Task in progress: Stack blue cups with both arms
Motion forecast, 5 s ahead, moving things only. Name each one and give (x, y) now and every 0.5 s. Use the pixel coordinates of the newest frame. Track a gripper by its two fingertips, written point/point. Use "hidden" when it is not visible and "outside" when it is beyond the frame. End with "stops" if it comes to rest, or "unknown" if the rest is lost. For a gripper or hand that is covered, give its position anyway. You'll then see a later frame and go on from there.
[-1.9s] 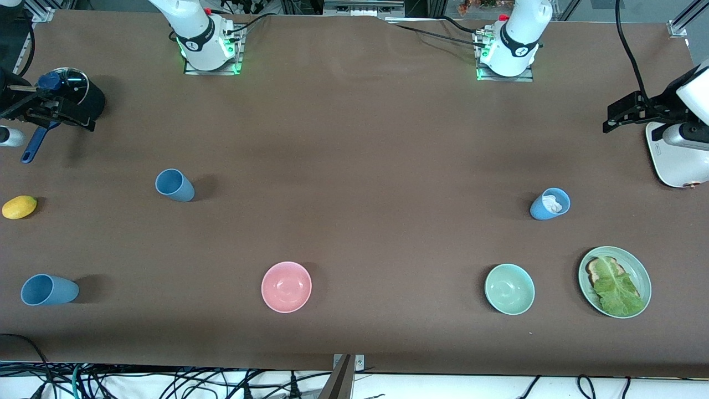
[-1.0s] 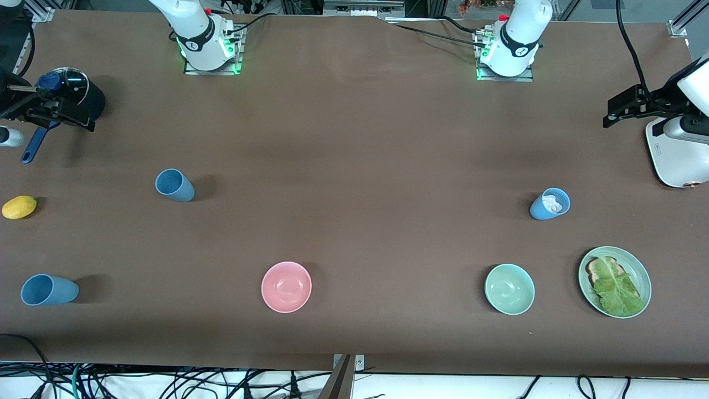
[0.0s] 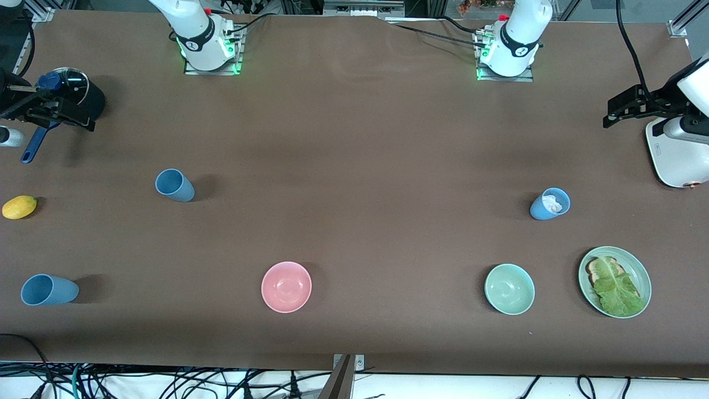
robot's left gripper: (605, 123)/(651, 131) (605, 123)/(651, 131) (606, 123)/(651, 131) (612, 126)/(657, 133) (614, 149)/(655, 157) (603, 173)/(640, 179) (587, 185)/(622, 191) (573, 195)/(606, 199) (562, 207)/(594, 210) (553, 205)/(585, 209) (554, 206)/(582, 210)

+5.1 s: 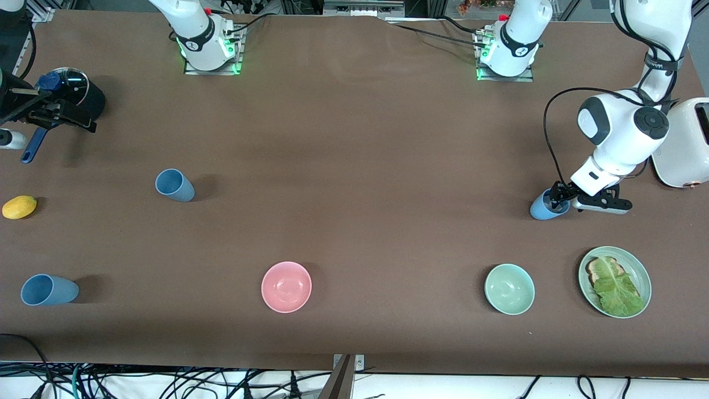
blue cup with crumpled white paper: (549, 204) (549, 204) (539, 204) (517, 205) (466, 200) (416, 192) (381, 189) (360, 187) (350, 186) (344, 185) (341, 185)
robot's left gripper: (554, 206)/(579, 209) (560, 209)/(562, 209) (553, 208)/(555, 208) (532, 210)/(534, 210) (476, 202)/(478, 201) (426, 192)/(427, 191) (386, 184)/(388, 184) (368, 182)/(369, 181) (358, 182)/(360, 181) (351, 182)/(353, 181) (349, 180)/(350, 179)
robot's right gripper: (52, 126)/(93, 129) (52, 126)/(93, 129) (52, 126)/(93, 129) (52, 126)/(93, 129) (52, 126)/(93, 129) (52, 126)/(92, 129) (52, 126)/(92, 129) (52, 126)/(92, 129) (62, 132)/(102, 133) (94, 161)/(129, 161) (121, 178)/(153, 178)

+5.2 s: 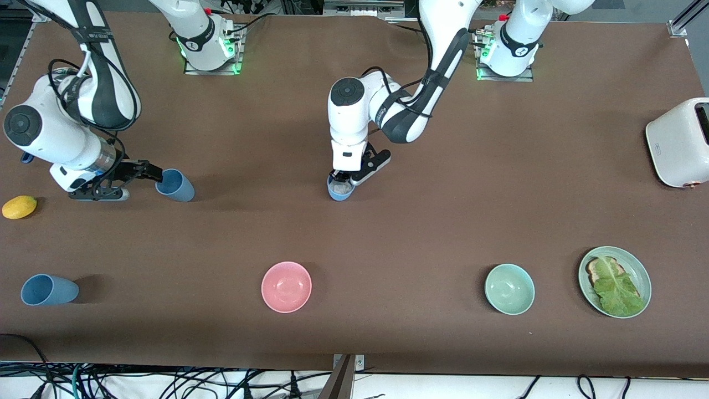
empty blue cup: (174, 185) (174, 185) (174, 185) (172, 185) (180, 184) (217, 183) (274, 175) (327, 166) (334, 167) (336, 167) (338, 177)
robot's left gripper: (348, 181)/(351, 179) (339, 187)/(358, 174) (335, 184)/(357, 169) (347, 174)/(374, 159) (387, 161)/(422, 147) (423, 163)/(461, 150) (494, 168)/(536, 160) (557, 171)/(602, 169) (593, 172)/(638, 171) (612, 169)/(659, 166) (630, 149)/(679, 145)
robot's right gripper: (129, 180)/(159, 180) (135, 182)/(164, 183) (138, 184)/(166, 185) (151, 185)/(160, 185) (162, 184)/(164, 184) (199, 182)/(201, 182) (270, 167)/(272, 168) (313, 162)/(315, 163) (319, 162)/(321, 163) stops

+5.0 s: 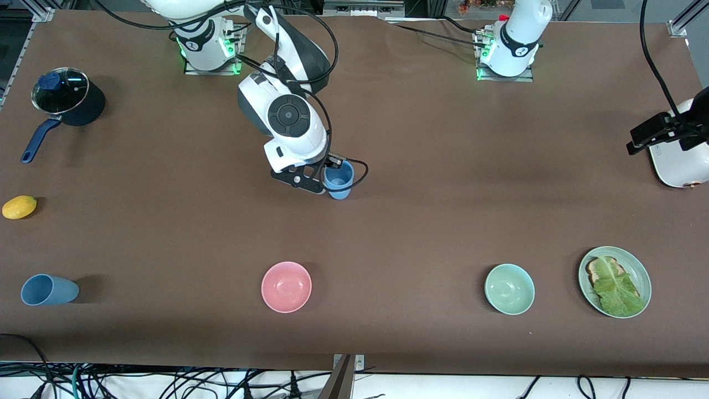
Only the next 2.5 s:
robot's left gripper: (630, 149)/(679, 145) (630, 136)/(679, 132) (627, 132)/(676, 128) stops
robot's right gripper: (319, 163)/(324, 165) (306, 165)/(333, 174) (277, 169)/(310, 179) (195, 171)/(233, 176) (91, 145)/(133, 147) (40, 119)/(85, 124)

